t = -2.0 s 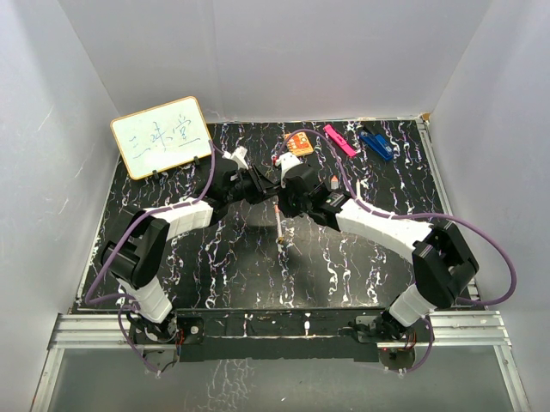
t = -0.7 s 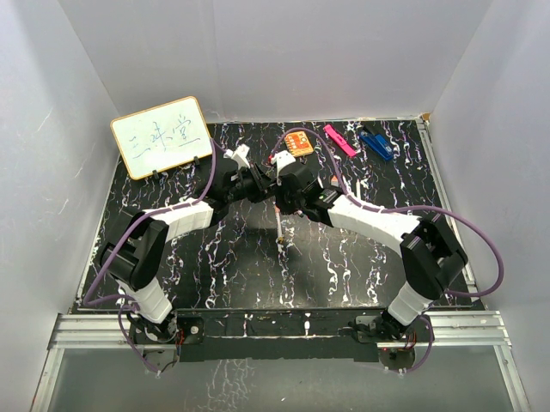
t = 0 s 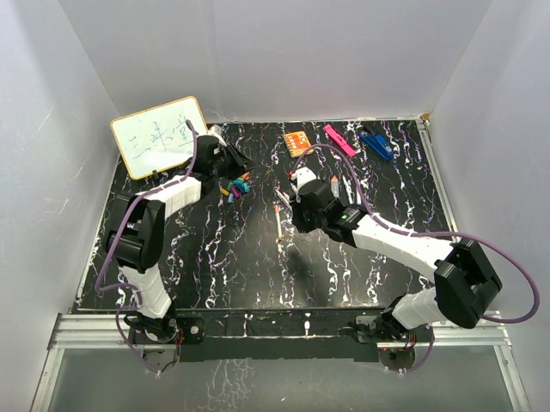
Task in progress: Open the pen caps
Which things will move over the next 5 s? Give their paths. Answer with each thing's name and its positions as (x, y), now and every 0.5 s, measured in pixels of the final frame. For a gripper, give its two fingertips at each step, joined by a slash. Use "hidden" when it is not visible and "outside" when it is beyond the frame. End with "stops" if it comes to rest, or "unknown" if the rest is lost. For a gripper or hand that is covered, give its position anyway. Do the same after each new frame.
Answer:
robot's left gripper: (255, 166)/(257, 165) (235, 179)/(237, 178) (217, 189)/(219, 187) (217, 197)/(219, 196) (217, 204)/(220, 201) (216, 204)/(221, 200) (204, 191)/(219, 174) (205, 181)/(219, 165) (207, 184)/(221, 168) (210, 188)/(223, 173) (239, 206)/(252, 192)
robot's right gripper: (294, 221)/(298, 219) (301, 218)/(305, 217) (288, 208)/(291, 206) (284, 212)/(287, 210) (284, 215)/(287, 213) (283, 213)/(290, 209) (272, 212)/(287, 204) (268, 223)/(284, 217) (271, 227)/(284, 222) (274, 225)/(277, 223) (273, 220)/(276, 219)

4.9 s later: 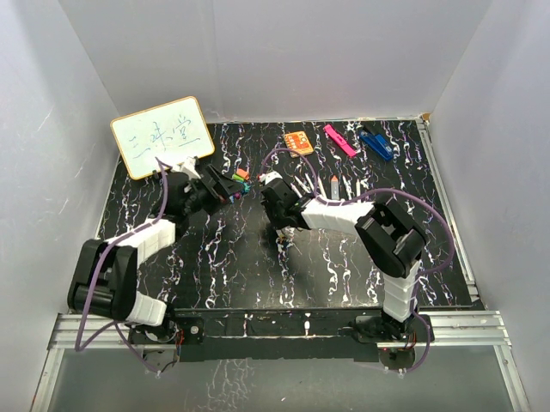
white pen with yellow end: (278, 223) (272, 210) (269, 207) (268, 207) (269, 207) (270, 210) hidden hidden hidden hidden (278, 220)
salmon orange pen cap: hidden (264, 199) (262, 200) (261, 200) (262, 200) hidden hidden hidden hidden hidden (231, 202)
robot's left gripper: (230, 199)/(244, 185) (251, 209)/(264, 196) (260, 199)/(269, 190) (266, 196)/(270, 192) (267, 193)/(269, 192) (268, 193)/(270, 192) (275, 194)/(276, 192) (274, 194)/(275, 193) (250, 163)/(252, 161) (240, 188)/(242, 186) (234, 196)/(236, 194)
robot's right gripper: (274, 223)/(276, 222) (269, 208)/(271, 207) (267, 211)/(269, 209) (266, 210)/(269, 208) (268, 212)/(270, 210) (261, 215)/(277, 206) (265, 213)/(274, 208) (269, 211)/(272, 209) (293, 226)/(297, 224) (287, 225)/(290, 223) (271, 217)/(274, 215)

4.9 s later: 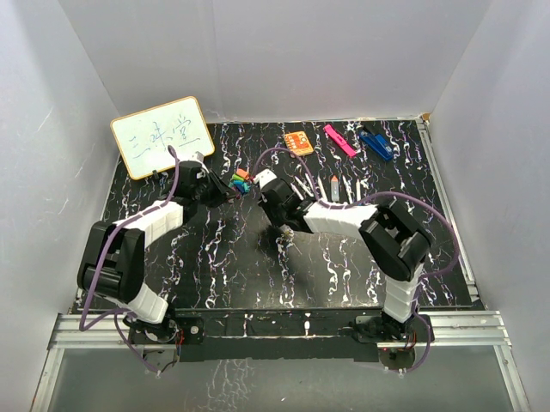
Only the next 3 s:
salmon orange pen cap: (231, 201) (233, 209) (235, 212) (236, 209) (239, 206) (242, 203) (245, 202)
robot's left gripper: (234, 195)/(236, 193) (235, 204)/(238, 202) (237, 208)/(239, 207) (238, 204)/(240, 202) (233, 205)/(241, 199) (198, 184)/(221, 171) (175, 210)/(200, 197)
robot's right gripper: (271, 217)/(275, 215) (270, 217)/(273, 215) (265, 213)/(274, 207) (265, 197)/(284, 186) (277, 192)/(301, 182) (299, 192)/(332, 189) (328, 202)/(359, 209)

